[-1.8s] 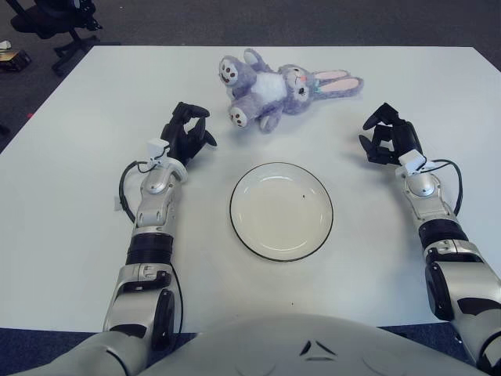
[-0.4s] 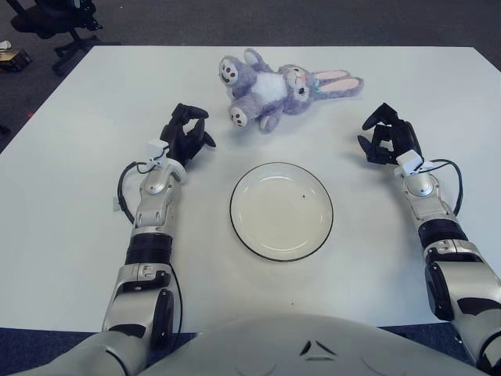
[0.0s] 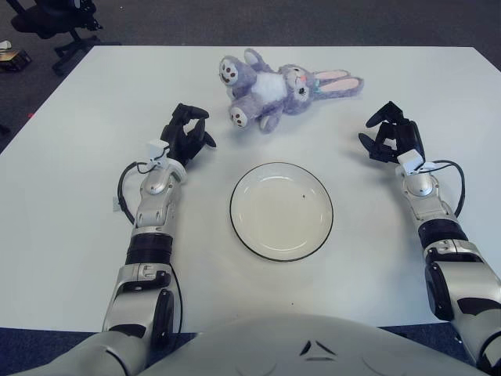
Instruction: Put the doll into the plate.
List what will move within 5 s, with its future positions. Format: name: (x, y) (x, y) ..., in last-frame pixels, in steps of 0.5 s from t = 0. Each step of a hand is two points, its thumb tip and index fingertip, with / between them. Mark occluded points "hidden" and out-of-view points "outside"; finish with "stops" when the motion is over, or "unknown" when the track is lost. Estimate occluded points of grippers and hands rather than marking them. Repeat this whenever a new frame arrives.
right robot hand: (359, 134)/(366, 126) (354, 128)/(366, 115) (344, 122)/(355, 91) (339, 108)/(353, 54) (330, 102)/(343, 40) (320, 102)/(328, 39) (309, 101)/(313, 39) (301, 104)/(300, 45) (296, 108)/(295, 53) (294, 112)/(294, 60) (295, 111)/(296, 60)

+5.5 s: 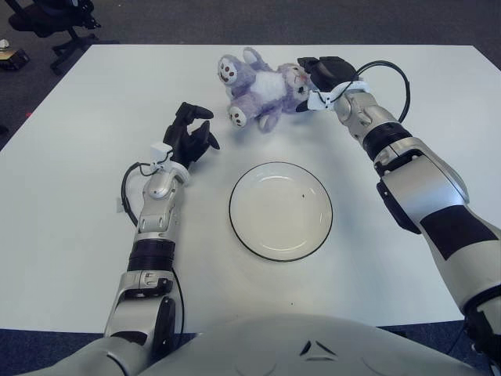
left robot hand: (219, 149)/(213, 116) (219, 149)/(213, 116) (219, 149)/(214, 116) (215, 143)/(213, 112) (230, 146)/(222, 102) (247, 153)/(232, 92) (251, 152)/(238, 91) (250, 147)/(243, 90) (247, 141)/(244, 88) (245, 135)/(244, 85) (243, 129)/(244, 82)

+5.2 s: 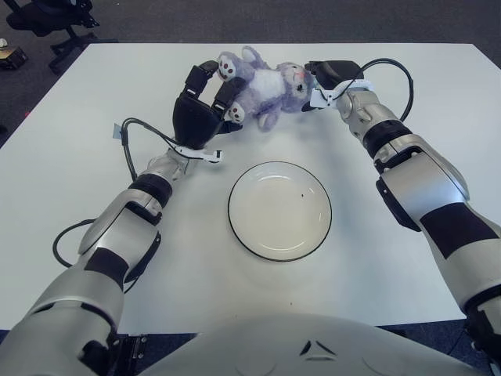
purple plush rabbit doll: (273, 89) (274, 88) (275, 87) (276, 87) (276, 87) (276, 88) (277, 88) (276, 89) (274, 92) (271, 98) (268, 103)
left robot hand: (242, 126)/(243, 81) (248, 126)/(248, 85) (254, 125)/(252, 90) (260, 125)/(257, 94) (266, 128)/(259, 103) (270, 130)/(261, 111) (270, 132)/(261, 112) (268, 133)/(261, 113) (264, 136)/(257, 116) (261, 142)/(254, 121) (259, 146)/(251, 125)
right robot hand: (301, 110)/(305, 66) (302, 111)/(306, 68) (303, 112)/(307, 69) (305, 114)/(308, 71) (305, 114)/(308, 73) (306, 115)/(308, 74) (306, 115)/(309, 74) (306, 115)/(310, 74) (307, 115)/(311, 74) (308, 114)/(312, 74) (301, 110)/(306, 66)

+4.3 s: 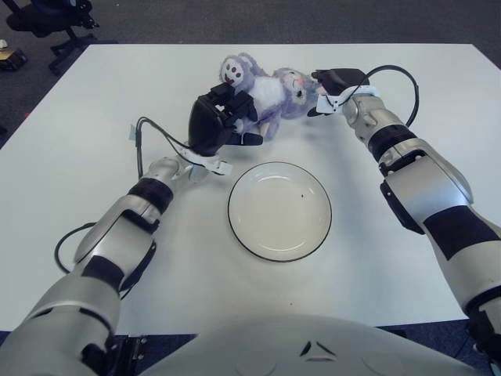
purple plush rabbit doll: (272, 96) (269, 102) (265, 106) (267, 105) (268, 106) (270, 106) (272, 106) (272, 104) (273, 101) stops
left robot hand: (262, 140)/(256, 120) (260, 144)/(252, 124) (257, 148)/(249, 126) (259, 147)/(250, 124) (260, 147)/(252, 125) (262, 149)/(254, 127) (263, 150)/(255, 127) (264, 150)/(256, 128) stops
right robot hand: (308, 114)/(312, 74) (308, 114)/(312, 74) (292, 103)/(296, 53) (288, 111)/(282, 62) (288, 119)/(278, 72) (288, 129)/(277, 82) (286, 131)/(275, 84) (284, 132)/(275, 84) (284, 131)/(278, 82) (285, 129)/(280, 79) (286, 126)/(281, 76)

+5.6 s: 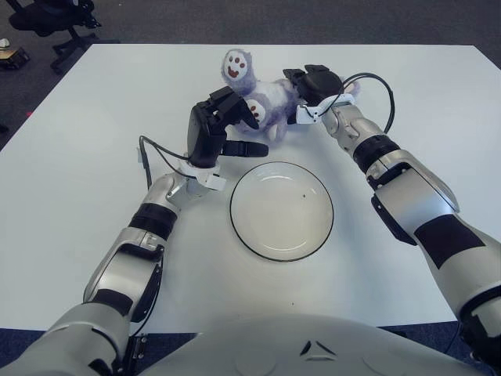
purple plush rabbit doll: (275, 100) (277, 103) (279, 105) (283, 107) (290, 113) (292, 116) (294, 118) (297, 115) (300, 104) (305, 90) (311, 74)
left robot hand: (268, 150)/(258, 128) (269, 151)/(259, 129) (269, 151)/(259, 129) (270, 152)/(260, 130) (271, 153)/(260, 132) (270, 153)/(260, 133) (262, 146)/(250, 127) (236, 131)/(226, 112) (203, 121)/(198, 100) (192, 116)/(188, 94) (196, 115)/(191, 93)
right robot hand: (287, 122)/(283, 71) (288, 126)/(282, 77) (289, 128)/(284, 82) (293, 126)/(292, 89) (300, 129)/(297, 93) (302, 130)/(300, 94) (305, 131)/(303, 95) (312, 127)/(306, 91) (324, 116)/(311, 78) (329, 108)/(314, 67) (328, 101)/(315, 58)

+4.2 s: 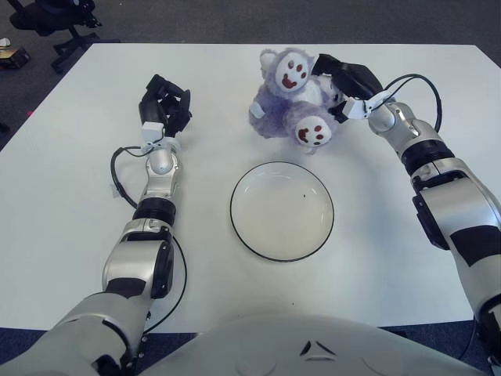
purple plush rabbit doll: (301, 99) (307, 84) (313, 68) (326, 90) (336, 131) (330, 172) (322, 195) (324, 203) (346, 200) (355, 197) (327, 215)
left robot hand: (190, 117)/(187, 95) (194, 116)/(189, 93) (197, 115)/(192, 92) (202, 116)/(196, 93) (204, 118)/(199, 95) (205, 119)/(200, 95) (206, 119)/(201, 93) (207, 120)/(203, 93) (210, 122)/(206, 94) stops
right robot hand: (329, 112)/(313, 73) (328, 105)/(314, 63) (328, 98)/(316, 54) (331, 109)/(311, 67) (334, 131)/(306, 89) (337, 154)/(307, 113) (339, 170)/(309, 129) (341, 181)/(310, 138) (342, 185)/(311, 144) (344, 185)/(308, 145) (347, 177)/(293, 137)

